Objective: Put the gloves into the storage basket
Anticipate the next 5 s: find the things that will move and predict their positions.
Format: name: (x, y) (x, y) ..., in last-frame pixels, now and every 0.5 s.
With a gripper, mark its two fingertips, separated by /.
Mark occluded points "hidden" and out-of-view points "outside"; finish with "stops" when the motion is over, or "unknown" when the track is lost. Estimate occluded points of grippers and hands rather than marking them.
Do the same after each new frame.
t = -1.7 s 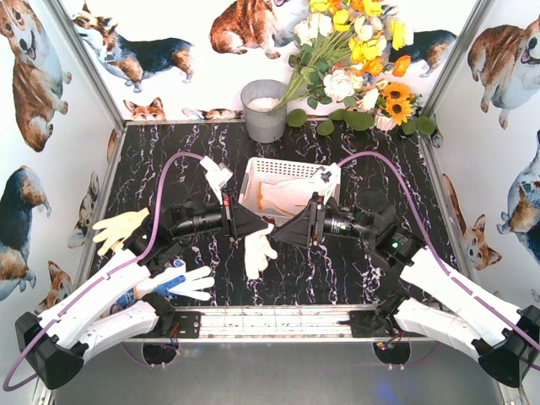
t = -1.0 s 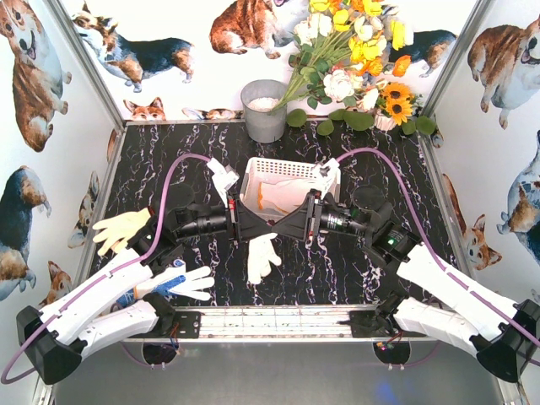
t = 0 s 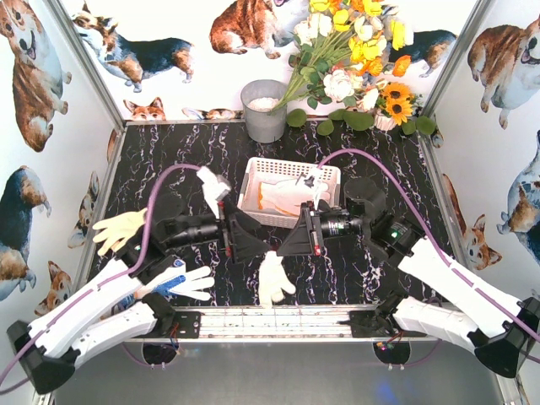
cream glove with red cuff: (273, 278) (280, 280) (287, 282) (285, 283) (290, 268) (279, 280) (273, 286) (273, 285) (273, 283) (272, 278) (271, 273)
left gripper: (273, 248)/(262, 225) (272, 262)/(266, 245) (271, 276)/(270, 264) (270, 269)/(263, 253) (230, 261)/(237, 243) (234, 268)/(245, 252) (239, 282)/(247, 265) (240, 291)/(249, 279) (242, 292)/(253, 288) (243, 294)/(252, 290) (248, 292)/(255, 288)
right gripper: (276, 255)/(278, 251) (280, 258)/(281, 254) (284, 262)/(285, 257) (284, 257)/(285, 252) (284, 252)/(282, 245) (284, 263)/(280, 255) (290, 281)/(284, 275) (297, 298)/(286, 291) (301, 301)/(287, 290) (306, 287)/(294, 277) (303, 281)/(293, 273)

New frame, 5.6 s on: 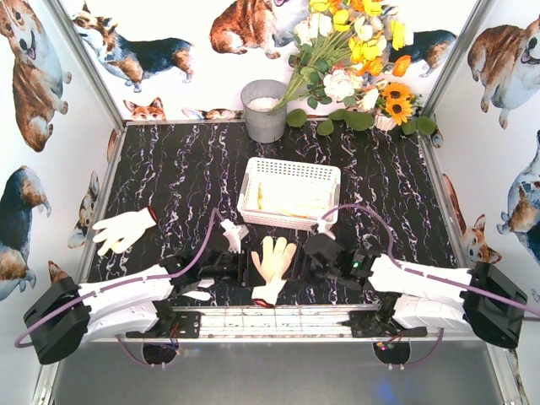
cream glove with red cuff: (123, 230) (123, 230) (123, 230) (123, 230) (123, 230) (123, 230) (124, 229) (130, 227) (144, 230) (170, 231) (219, 229)
left gripper: (260, 286)/(266, 283) (254, 296)/(262, 293) (261, 294)/(267, 290) (220, 269)/(229, 262) (176, 240)/(188, 232) (144, 222)/(160, 211) (138, 217)/(156, 206) (145, 213)/(157, 205) (155, 217)/(162, 211) (174, 222)/(177, 217) (212, 227)/(212, 222)
right gripper: (289, 285)/(282, 278) (282, 292)/(276, 288) (288, 288)/(284, 283) (310, 270)/(303, 264) (333, 252)/(322, 243) (356, 245)/(343, 234) (369, 251)/(355, 239) (360, 246)/(347, 236) (345, 242)/(334, 231) (325, 244)/(316, 235) (294, 259)/(289, 254)

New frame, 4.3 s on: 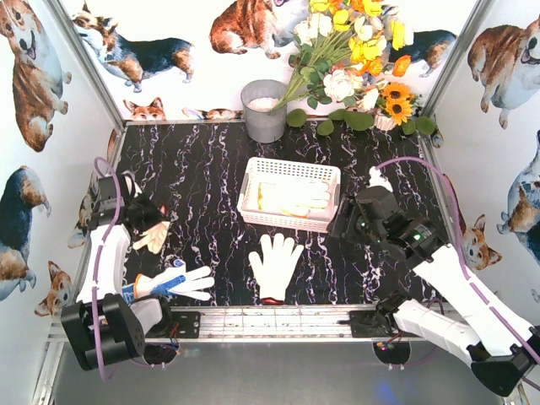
cream glove with red cuff: (153, 232) (202, 230) (234, 229) (236, 234) (227, 241) (219, 246) stops
left gripper: (161, 220)/(165, 215) (199, 225)/(200, 220) (225, 227)/(225, 222) (227, 234)/(229, 229) (217, 244)/(221, 239) (210, 253)/(216, 247) (216, 250)/(222, 244) (224, 252)/(230, 246) (247, 277)/(251, 271) (260, 282)/(263, 278) (257, 276)/(261, 271)
right gripper: (336, 239)/(326, 229) (305, 254)/(298, 247) (288, 267)/(282, 262) (287, 273)/(281, 268) (290, 276)/(284, 271) (292, 279)/(286, 274) (290, 280)/(284, 275) (289, 281)/(283, 276) (292, 283)/(287, 278) (294, 283)/(288, 278) (294, 278)/(287, 271)

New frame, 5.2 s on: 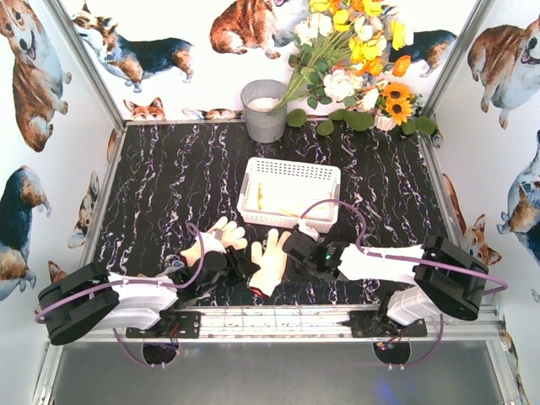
cream glove with red cuff: (271, 262) (264, 260) (253, 257) (257, 262) (260, 266) (265, 270) (273, 271) (281, 272) (286, 272) stops
left gripper: (255, 273)/(260, 267) (251, 268)/(256, 262) (256, 265)/(264, 254) (259, 270)/(269, 258) (262, 276)/(274, 262) (265, 281)/(278, 267) (269, 287)/(280, 277) (273, 294)/(283, 286) (266, 292)/(275, 283) (240, 274)/(247, 256) (232, 270)/(246, 250)
right gripper: (294, 275)/(286, 267) (292, 281)/(284, 276) (299, 274)/(291, 268) (306, 276)/(297, 270) (313, 278)/(303, 274) (317, 280)/(307, 276) (313, 281)/(304, 275) (308, 283)/(301, 275) (308, 281)/(300, 272) (314, 275)/(304, 267) (314, 274)/(305, 267)

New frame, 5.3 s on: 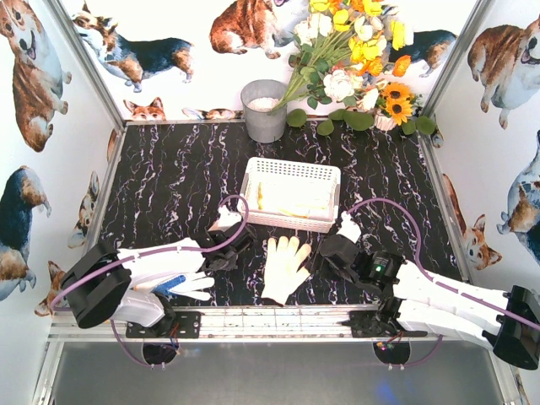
cream glove with red cuff: (218, 245) (237, 253) (248, 256) (260, 258) (269, 260) (269, 260) (269, 260) (269, 260) (273, 260) (287, 265) (289, 268)
left gripper: (234, 267)/(248, 246) (245, 267)/(252, 250) (244, 267)/(253, 253) (243, 266)/(253, 257) (242, 266)/(253, 260) (246, 265)/(255, 259) (248, 264)/(255, 259) (248, 263)/(255, 259) (255, 258)/(261, 253) (270, 260)/(275, 256) (274, 265)/(280, 261)
right gripper: (314, 274)/(305, 267) (313, 275)/(305, 267) (304, 277)/(296, 270) (294, 278)/(287, 272) (286, 279)/(279, 274) (286, 279)/(280, 274) (287, 277)/(281, 272) (287, 272)/(282, 267) (286, 267)/(281, 262) (304, 273)/(299, 268) (309, 284)/(303, 280)

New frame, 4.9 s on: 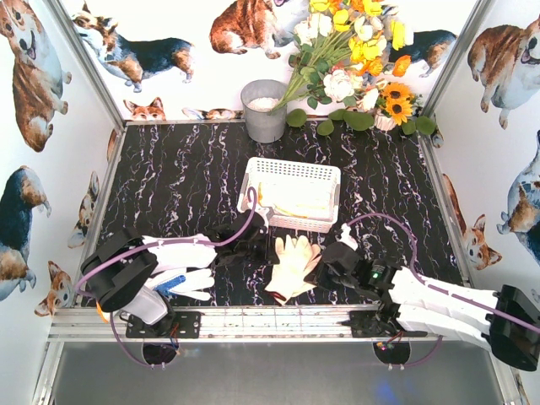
cream glove with red cuff: (289, 267) (289, 268) (291, 269) (293, 269) (294, 269) (294, 270) (294, 272) (293, 274) (291, 277) stops
left gripper: (274, 265)/(280, 262) (276, 265)/(282, 261) (274, 269)/(284, 263) (277, 290)/(285, 285) (276, 299)/(282, 296) (275, 301)/(281, 297) (272, 301)/(279, 297) (270, 302)/(278, 299) (272, 291)/(282, 287) (284, 280)/(291, 276) (286, 279)/(293, 275)
right gripper: (309, 283)/(303, 279) (306, 289)/(301, 285) (316, 275)/(308, 270) (314, 265)/(307, 260) (310, 259)/(303, 254) (309, 258)/(302, 252) (314, 261)/(309, 253) (321, 267)/(314, 260) (317, 273)/(309, 268) (311, 281)/(304, 276) (310, 286)/(303, 281)

